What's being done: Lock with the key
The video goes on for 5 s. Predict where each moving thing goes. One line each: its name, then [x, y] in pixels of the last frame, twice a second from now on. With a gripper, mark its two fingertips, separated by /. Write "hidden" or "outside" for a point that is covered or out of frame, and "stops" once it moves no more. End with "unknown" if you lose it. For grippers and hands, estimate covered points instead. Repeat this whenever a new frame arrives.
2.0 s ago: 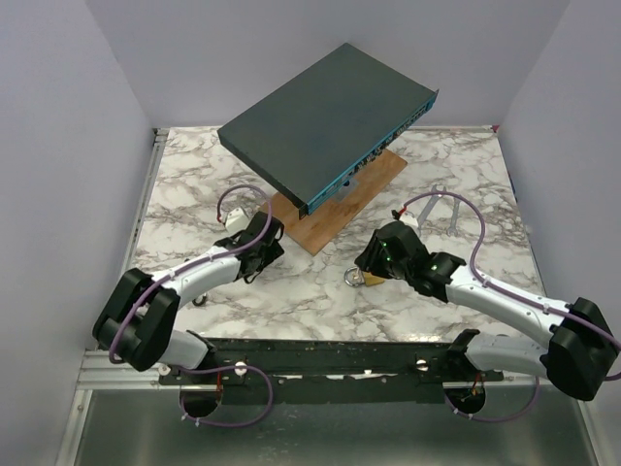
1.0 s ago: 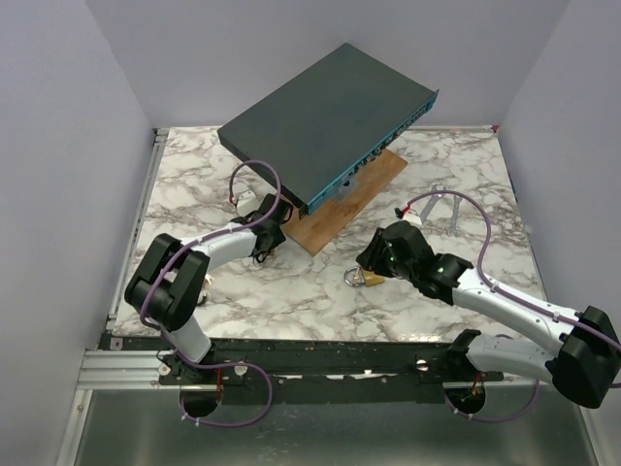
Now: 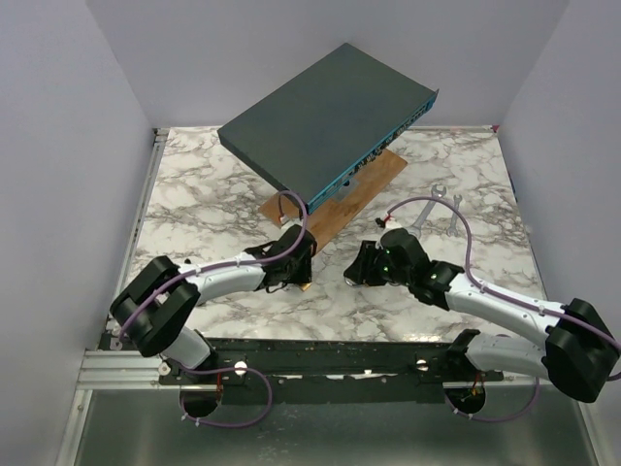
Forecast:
small brass padlock with key: [300, 284] [300, 284] [299, 284] [299, 284] [299, 284] [301, 279] [314, 268] [329, 255] [338, 245] [338, 245] [338, 240]
robot's left gripper: [297, 275]/[309, 275] [280, 275]/[300, 267] [253, 291]/[269, 278] [251, 292]/[267, 279] [251, 290]/[268, 277] [259, 281]/[276, 273] [295, 234]/[311, 243] [323, 232]/[334, 253] [326, 249]/[335, 270] [329, 256]/[333, 266] [305, 240]/[319, 264]
robot's right gripper: [345, 273]/[355, 273] [338, 273]/[348, 272] [305, 288]/[321, 280] [297, 288]/[313, 277] [300, 288]/[312, 280] [305, 287]/[313, 282] [320, 262]/[329, 258] [337, 250]/[346, 245] [342, 250]/[350, 245] [341, 250]/[350, 244] [341, 245]/[350, 239]

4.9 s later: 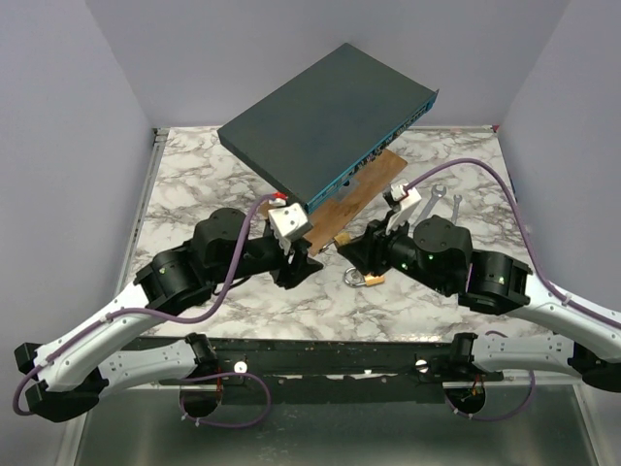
small brass padlock with key: [339, 241] [338, 239] [336, 238] [336, 237] [335, 235] [324, 228] [305, 231] [318, 264] [323, 273] stops
robot's left gripper: [313, 247]/[323, 266] [310, 226]/[325, 253] [324, 233]/[331, 243] [320, 231]/[329, 244] [326, 240]/[327, 241] [318, 234]/[319, 235] [292, 232]/[292, 233] [309, 270]/[309, 272] [312, 273]/[312, 275] stops
robot's right gripper: [341, 246]/[350, 241] [340, 245]/[349, 240] [338, 243]/[347, 238] [338, 243]/[347, 238] [338, 243]/[346, 238] [333, 244]/[357, 229] [341, 253]/[351, 216] [323, 284]/[321, 248] [328, 284]/[326, 264] [326, 285]/[323, 267] [324, 283]/[322, 272]

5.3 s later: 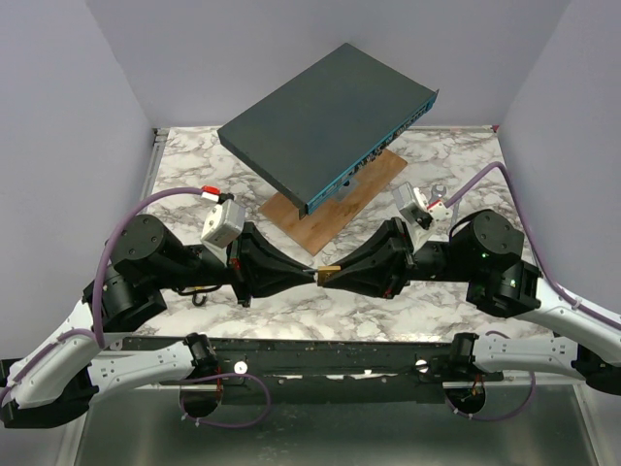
small brass padlock with key: [326, 276] [332, 277] [331, 273] [331, 273] [334, 274] [337, 276] [339, 274] [338, 276] [334, 279] [331, 277] [330, 275]
robot's left gripper: [316, 272]/[316, 274] [311, 268]/[312, 279] [311, 272]/[312, 283] [314, 272]/[315, 279] [318, 277]/[318, 278] [326, 278]/[326, 280] [330, 275]/[330, 276] [329, 277]/[329, 278] [326, 281]/[326, 282] [326, 284]/[326, 285] [327, 276]/[328, 277]

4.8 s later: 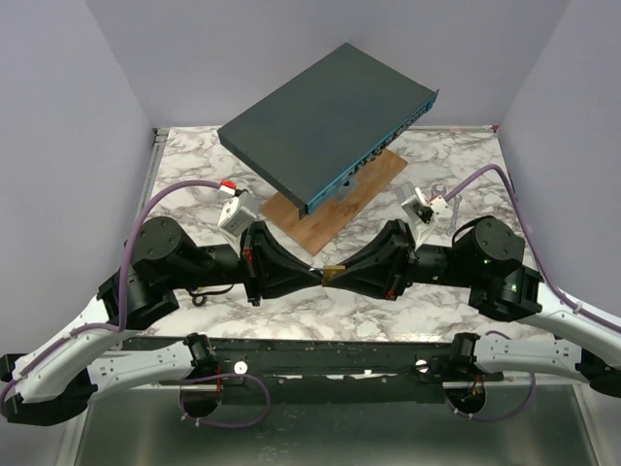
robot's left gripper: [327, 277]/[327, 279] [327, 278]/[328, 279] [327, 272]/[329, 282] [315, 264]/[319, 276] [311, 274]/[314, 286] [318, 278]/[318, 285] [321, 286]/[321, 287] [324, 286]/[324, 288] [325, 287]/[325, 288] [325, 281]/[325, 282] [324, 276]/[326, 283]

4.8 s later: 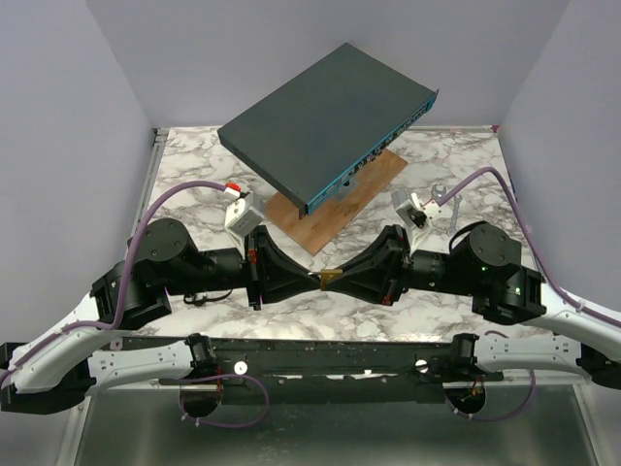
robot's left gripper: [324, 282]/[325, 283] [319, 269]/[323, 281] [306, 270]/[310, 283] [310, 279]/[312, 286] [318, 286]/[318, 288] [319, 282]/[319, 283] [319, 273]/[319, 274] [324, 282]/[324, 283] [325, 279]/[325, 280] [331, 277]/[331, 278] [329, 269]/[329, 270]
robot's right gripper: [321, 282]/[321, 279] [326, 281]/[326, 278] [329, 283]/[329, 280] [331, 283]/[331, 280] [330, 284]/[331, 281] [325, 285]/[325, 282] [320, 282]/[320, 279] [325, 283]/[325, 280] [324, 280]/[324, 277] [324, 274]/[324, 272] [321, 264]/[321, 262]

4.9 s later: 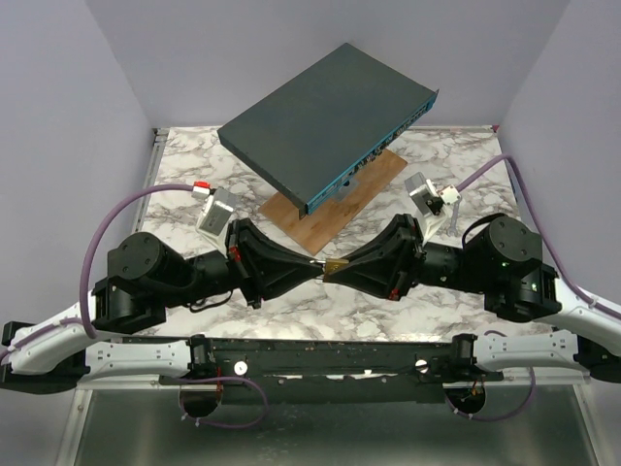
small brass padlock with key: [332, 270] [323, 255] [314, 247] [308, 254] [307, 265] [308, 270] [308, 287] [309, 296] stops
robot's left gripper: [331, 272]/[331, 273] [325, 252]/[325, 253] [316, 248]/[316, 249] [307, 251]/[308, 252] [308, 275]/[309, 276] [306, 279]/[307, 280] [295, 293]/[296, 295] [302, 301]/[302, 302] stops
robot's right gripper: [323, 268]/[323, 266] [316, 251]/[317, 249] [306, 248]/[307, 246] [297, 251]/[299, 249] [304, 270]/[306, 268] [301, 274]/[310, 257] [340, 286]/[341, 262] [320, 298]/[319, 281] [328, 299]/[325, 282] [324, 296]/[323, 289] [325, 294]/[325, 294]

